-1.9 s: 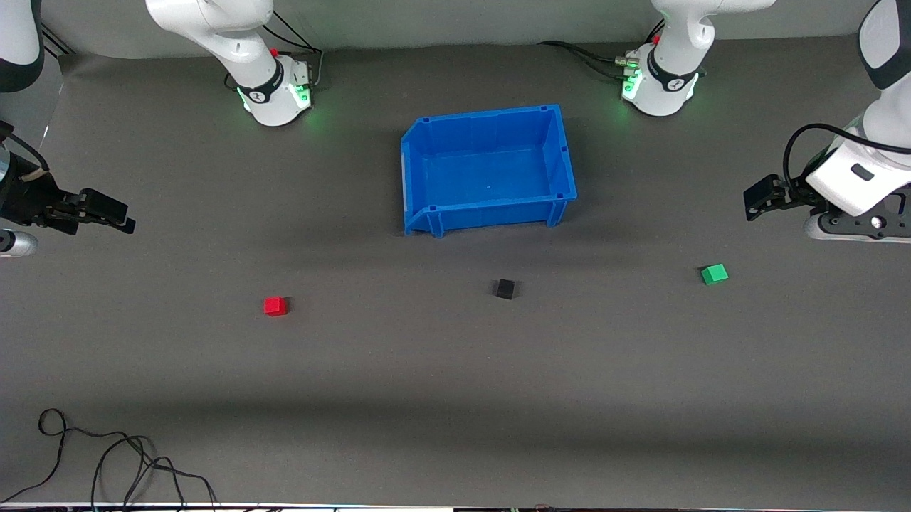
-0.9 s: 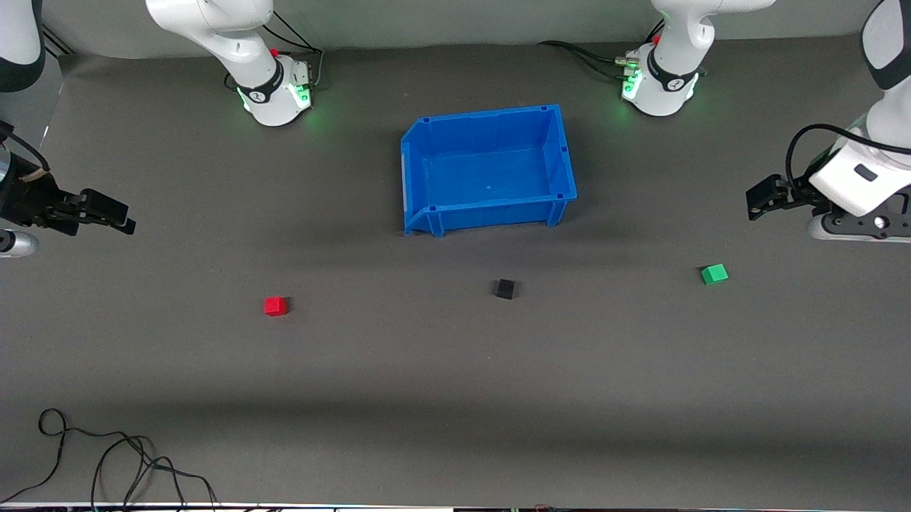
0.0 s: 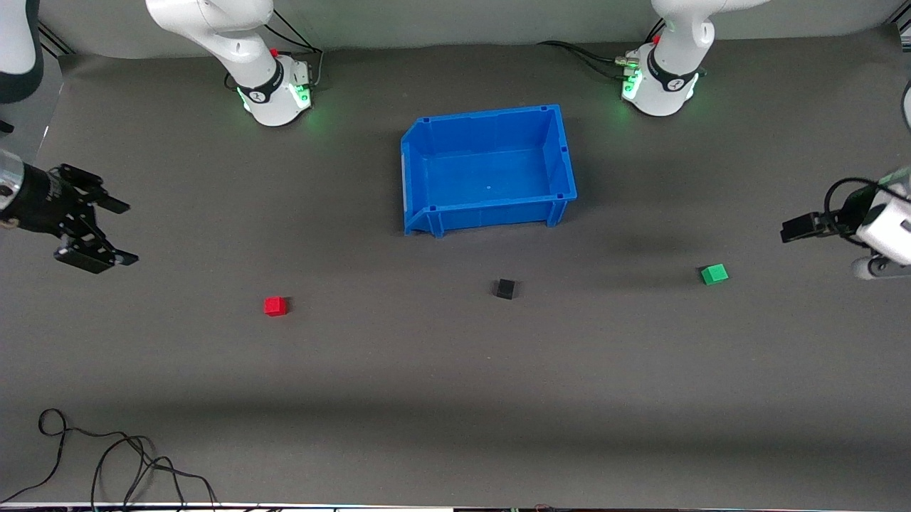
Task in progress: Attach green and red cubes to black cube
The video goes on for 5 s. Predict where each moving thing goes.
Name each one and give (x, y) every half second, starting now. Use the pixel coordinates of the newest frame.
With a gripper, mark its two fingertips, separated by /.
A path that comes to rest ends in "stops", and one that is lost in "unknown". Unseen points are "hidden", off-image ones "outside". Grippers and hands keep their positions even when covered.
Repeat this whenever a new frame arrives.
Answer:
red cube: (275, 306) (275, 306) (275, 306) (275, 306) (275, 306) (275, 306) (275, 306) (277, 307) (289, 308) (334, 305) (399, 295)
green cube: (715, 274) (715, 274) (715, 274) (715, 274) (715, 274) (715, 274) (713, 275) (684, 279) (644, 284) (569, 293) (537, 301)
robot's left gripper: (785, 237)/(838, 232) (756, 265)/(802, 260) (747, 272)/(790, 268) (740, 282)/(780, 277) (728, 281)/(766, 274) (710, 279)/(745, 269) (707, 278)/(733, 270) (704, 280)/(716, 274) (640, 290)/(649, 277) (562, 302)/(565, 286) (536, 310)/(538, 294)
robot's right gripper: (126, 212)/(133, 259) (188, 245)/(191, 291) (245, 273)/(243, 312) (268, 281)/(266, 316) (269, 286)/(267, 321) (270, 290)/(268, 322) (274, 299)/(272, 316) (274, 300)/(273, 315) (281, 303)/(280, 318) (332, 298)/(331, 314) (401, 288)/(398, 304)

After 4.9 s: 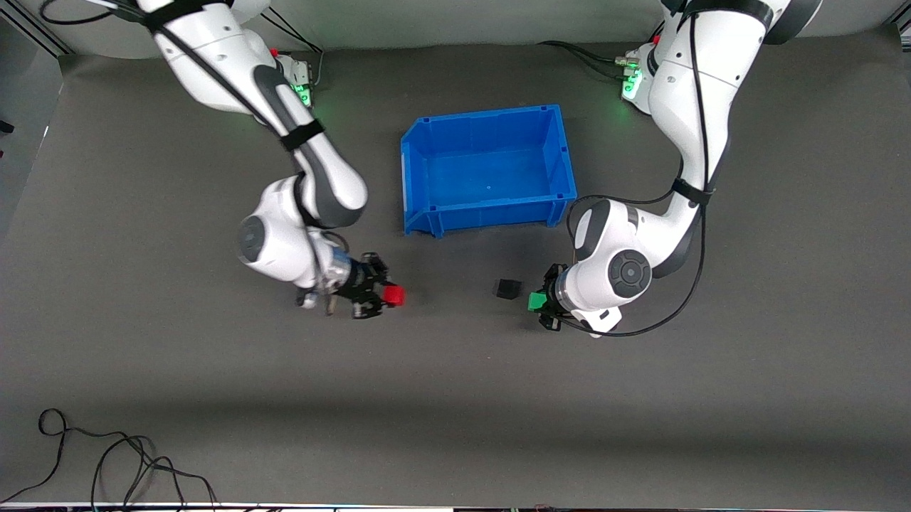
red cube: (393, 296) (450, 284) (467, 285) (481, 293) (485, 291) stops
green cube: (538, 302) (525, 299) stops
robot's left gripper: (537, 310)/(539, 294) (524, 308)/(526, 292) (520, 303)/(522, 287) (518, 301)/(521, 286) (518, 301)/(521, 286) (518, 301)/(521, 286) (522, 303)/(526, 283) (550, 307)/(560, 269) (627, 274)/(652, 236) (734, 225)/(771, 196) (772, 204)/(825, 191)
robot's right gripper: (392, 289)/(390, 305) (449, 278)/(445, 294) (469, 274)/(465, 289) (480, 288)/(476, 302) (484, 286)/(481, 301) (488, 281)/(485, 295) (483, 276)/(477, 310) (440, 277)/(442, 316) (360, 264)/(379, 303) (256, 240)/(293, 271) (161, 226)/(209, 245)

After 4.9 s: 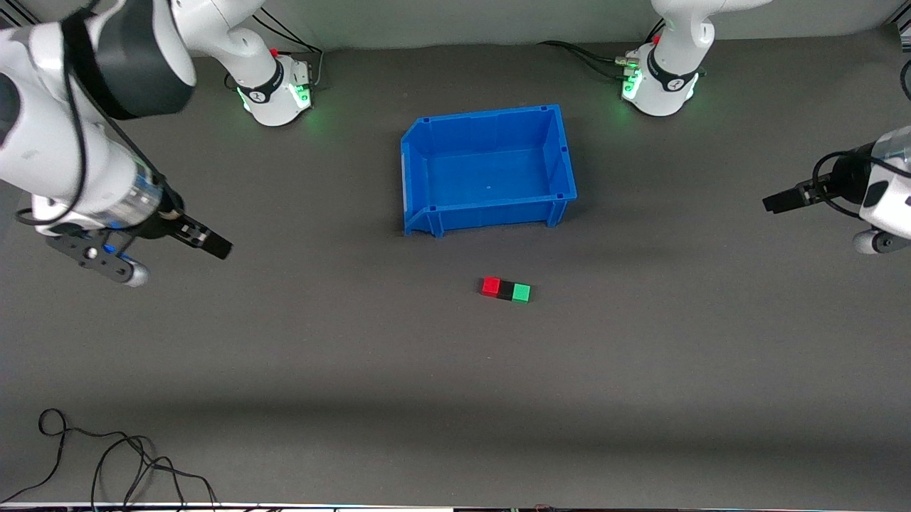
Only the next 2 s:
robot's left gripper: (768, 204)/(818, 187) (772, 202)/(828, 195) (759, 200)/(817, 196) (755, 199)/(815, 198) (757, 204)/(817, 205)
robot's right gripper: (180, 229)/(224, 252) (106, 226)/(159, 234) (67, 224)/(124, 222) (55, 223)/(113, 219) (71, 221)/(126, 215)

